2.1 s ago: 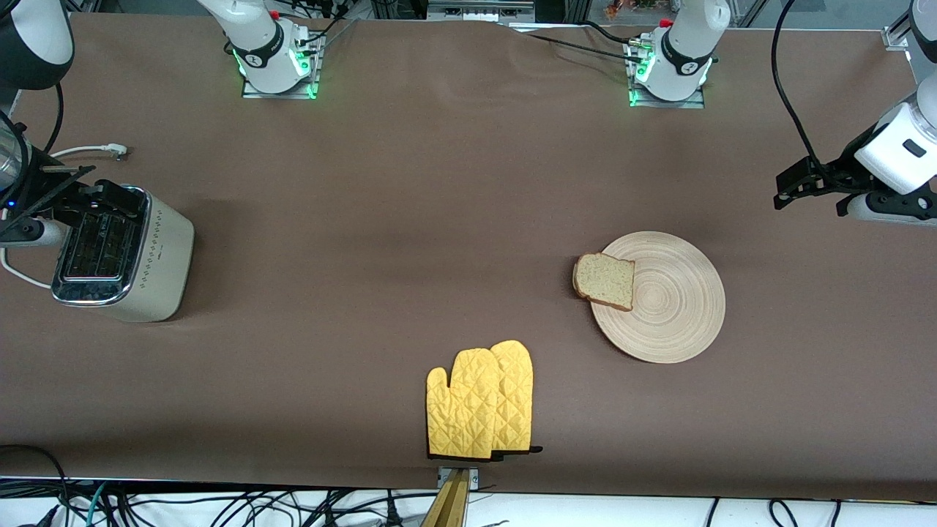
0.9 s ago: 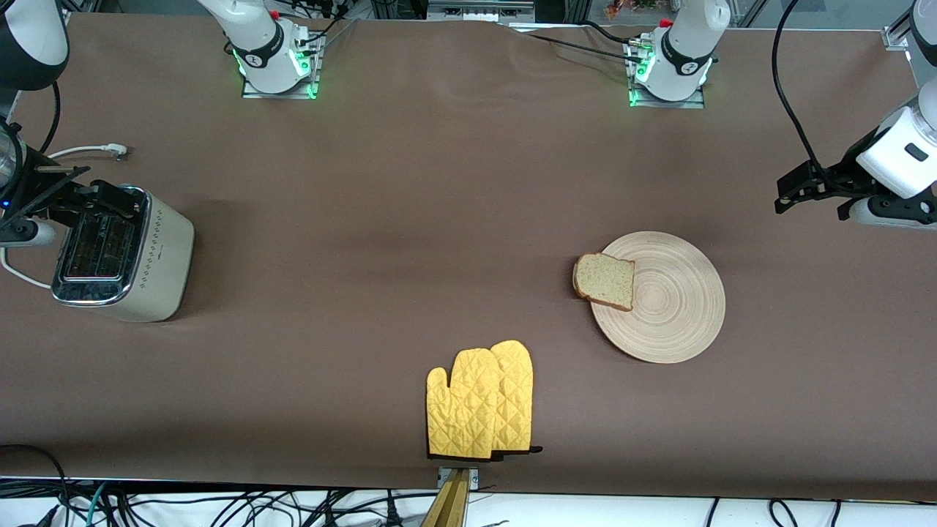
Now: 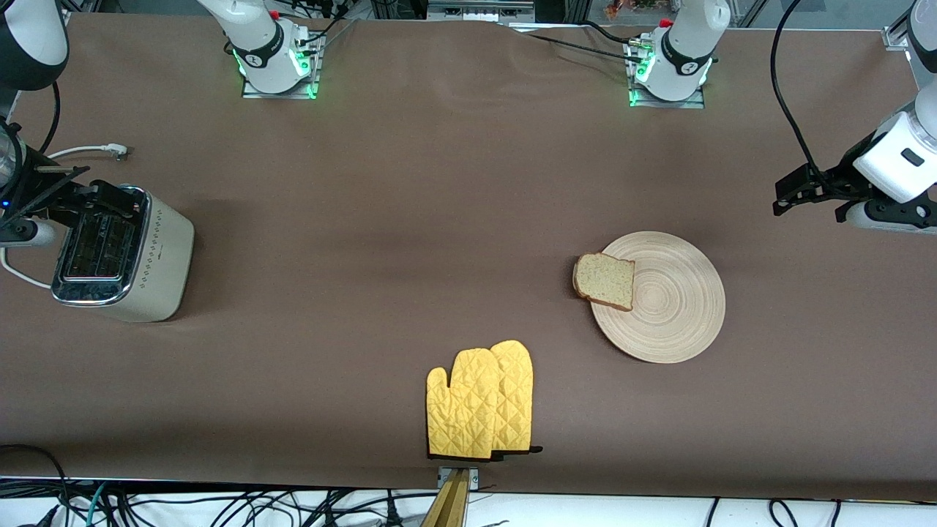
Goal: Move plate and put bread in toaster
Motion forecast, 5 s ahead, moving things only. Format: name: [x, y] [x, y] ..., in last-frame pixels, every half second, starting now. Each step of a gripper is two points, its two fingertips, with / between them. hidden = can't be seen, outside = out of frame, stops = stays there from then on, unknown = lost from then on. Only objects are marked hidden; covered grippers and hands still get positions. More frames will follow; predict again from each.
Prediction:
robot's left gripper: [777, 210]/[834, 215] [777, 210]/[834, 215] [775, 213]/[831, 218] [774, 213]/[831, 218] [774, 213]/[831, 218] [780, 219]/[834, 222] [788, 259]/[817, 256] [760, 280]/[770, 285] [726, 285]/[731, 295] [707, 291]/[709, 295] [704, 289]/[704, 290]

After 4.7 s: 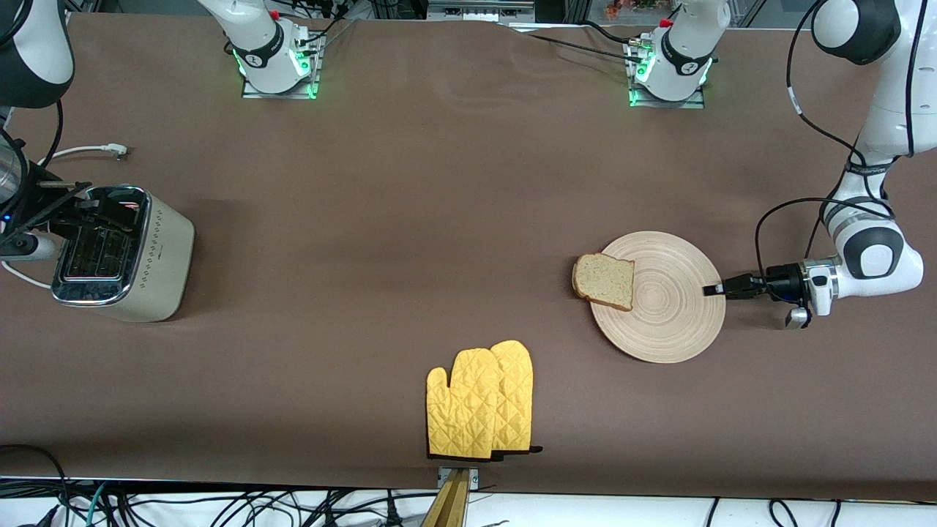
round wooden plate: [657, 297] [653, 290] [602, 286] [525, 282] [471, 273] [463, 268] stops
slice of bread: [605, 281] [601, 273] [552, 263] [477, 261] [425, 256] [418, 250] stops
robot's left gripper: [704, 291]/[705, 293] [703, 287]/[703, 287] [660, 289]/[660, 290] [575, 287]/[576, 288] [516, 270]/[517, 271] [511, 265]/[516, 268] [536, 267]/[550, 277] [609, 267]/[631, 273] [684, 269]/[724, 276] [745, 256]/[797, 263] [770, 243]/[825, 249]
robot's right gripper: [81, 237]/[136, 236] [86, 239]/[141, 238] [92, 240]/[146, 239] [98, 244]/[152, 242] [105, 247]/[157, 246] [119, 248]/[169, 247] [162, 245]/[203, 243] [230, 242]/[260, 243] [294, 240]/[323, 246] [345, 244]/[373, 251] [371, 240]/[398, 248]

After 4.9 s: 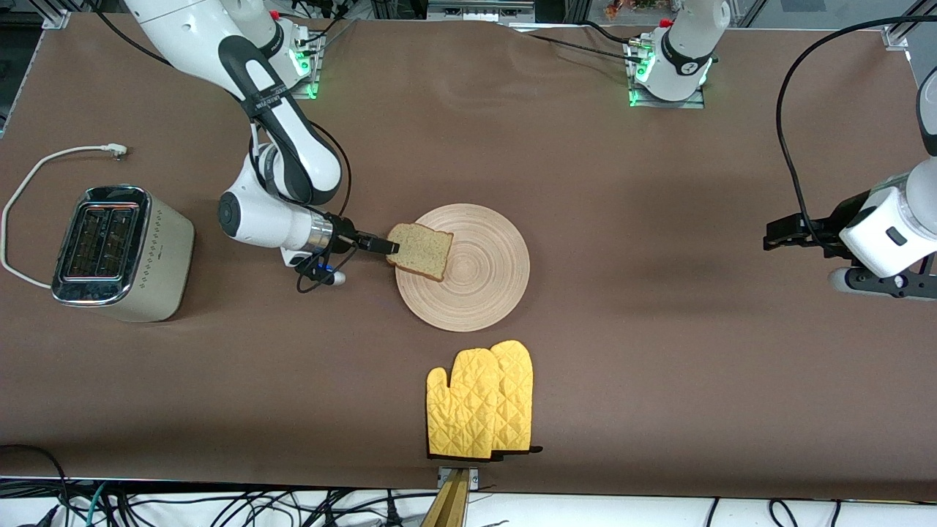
slice of bread: [419, 250] [419, 250] [419, 251] [420, 254] [386, 258] [276, 249] [143, 222] [61, 210] [53, 227] [54, 239] [61, 243]
robot's left gripper: [767, 242]/[823, 249] [762, 228]/[819, 231] [764, 218]/[819, 220] [763, 219]/[818, 222] [761, 220]/[816, 222] [755, 219]/[809, 222] [760, 220]/[815, 222] [760, 219]/[814, 220] stops
robot's right gripper: [370, 240]/[397, 248] [377, 239]/[404, 247] [390, 241]/[404, 245] [398, 243]/[402, 245] [385, 250]/[388, 251] [255, 245]/[259, 245] [108, 212]/[113, 212] [34, 203]/[39, 203] [24, 219]/[29, 220] [27, 233]/[33, 234] [40, 245]/[45, 245]

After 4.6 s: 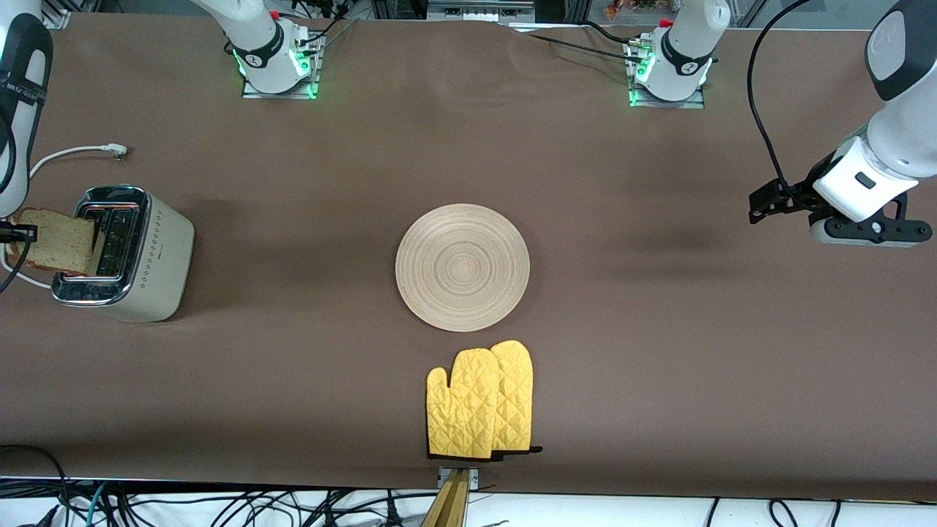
slice of bread: [54, 242] [63, 243] [72, 245] [82, 247] stops
robot's right gripper: [28, 236]/[34, 236] [46, 247]/[52, 247] [58, 251]/[71, 252] [32, 254]/[83, 257] [62, 274]/[113, 273] [82, 276]/[134, 271] [102, 266]/[153, 259] [101, 250]/[152, 241] [103, 227]/[154, 216] [75, 222]/[128, 220] [66, 219]/[122, 218]

